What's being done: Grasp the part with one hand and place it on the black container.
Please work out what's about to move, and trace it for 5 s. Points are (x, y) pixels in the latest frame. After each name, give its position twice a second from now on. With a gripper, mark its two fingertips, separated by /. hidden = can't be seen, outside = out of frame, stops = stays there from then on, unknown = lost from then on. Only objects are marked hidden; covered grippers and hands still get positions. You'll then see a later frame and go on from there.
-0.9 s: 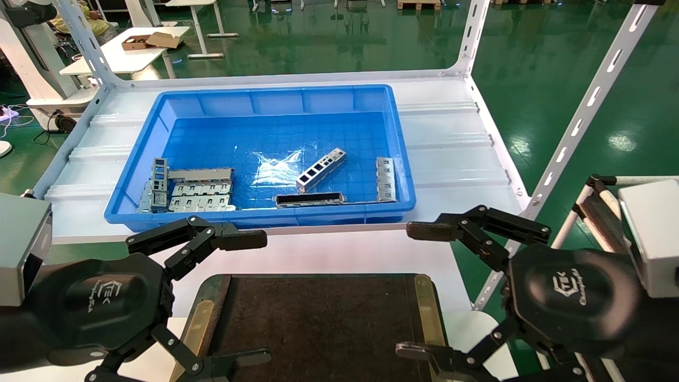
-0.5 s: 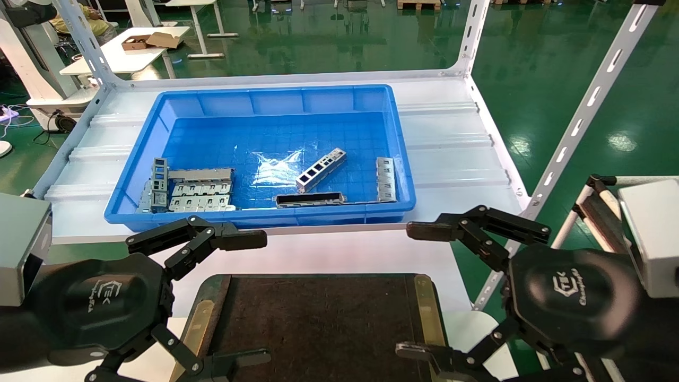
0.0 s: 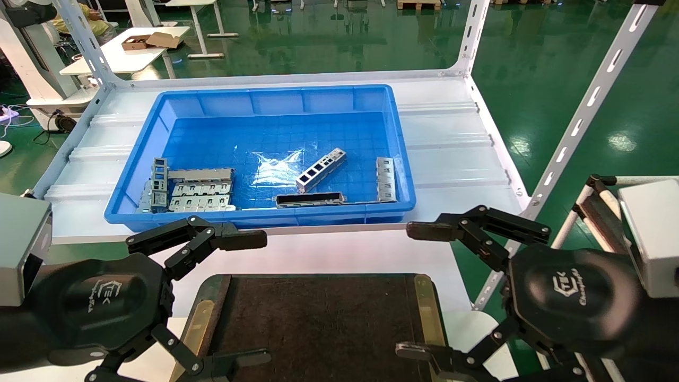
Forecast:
perforated silver metal bracket: (320, 170) (320, 170) (320, 170) (320, 170) (320, 170) (320, 170) (320, 170) (322, 169) (327, 143) (341, 140) (349, 177)
robot's left gripper: (227, 342)/(232, 244) (247, 298)/(243, 219) (285, 214)/(266, 165) (314, 161)/(289, 127) (323, 163)/(298, 135) (322, 171)/(297, 146) (322, 177)/(302, 158) (319, 175)/(309, 166) (321, 153)/(315, 148) (333, 129)/(327, 124) (345, 197)/(341, 190)
robot's right gripper: (412, 334)/(417, 242) (412, 334)/(417, 242) (412, 334)/(417, 242) (412, 334)/(417, 242) (412, 334)/(417, 242) (411, 333)/(416, 242) (405, 322)/(409, 249) (397, 300)/(400, 265) (396, 286)/(397, 277) stops

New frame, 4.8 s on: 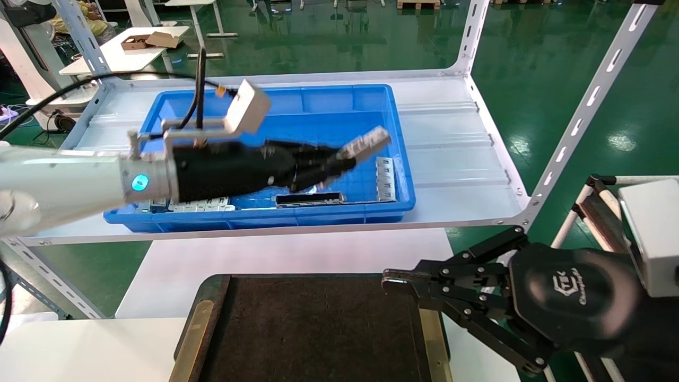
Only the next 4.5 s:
perforated silver metal bracket: (352, 154) (344, 211) (336, 269) (328, 306) (320, 312) (315, 317) (313, 320) stops
robot's left gripper: (341, 156)/(336, 150) (344, 278)/(341, 270) (335, 318)/(329, 314) (321, 315)/(315, 314) (316, 322)/(310, 322) (311, 327)/(305, 327) (309, 327)/(301, 328) (309, 317)/(293, 317) (295, 326)/(268, 317) (272, 340)/(245, 316)
robot's right gripper: (396, 284)/(396, 279) (396, 284)/(396, 279) (396, 284)/(396, 279) (396, 284)/(396, 279) (396, 284)/(396, 279) (396, 284)/(396, 279) (396, 285)/(396, 277) (397, 298)/(399, 266) (403, 319)/(408, 250) (411, 332)/(416, 243)

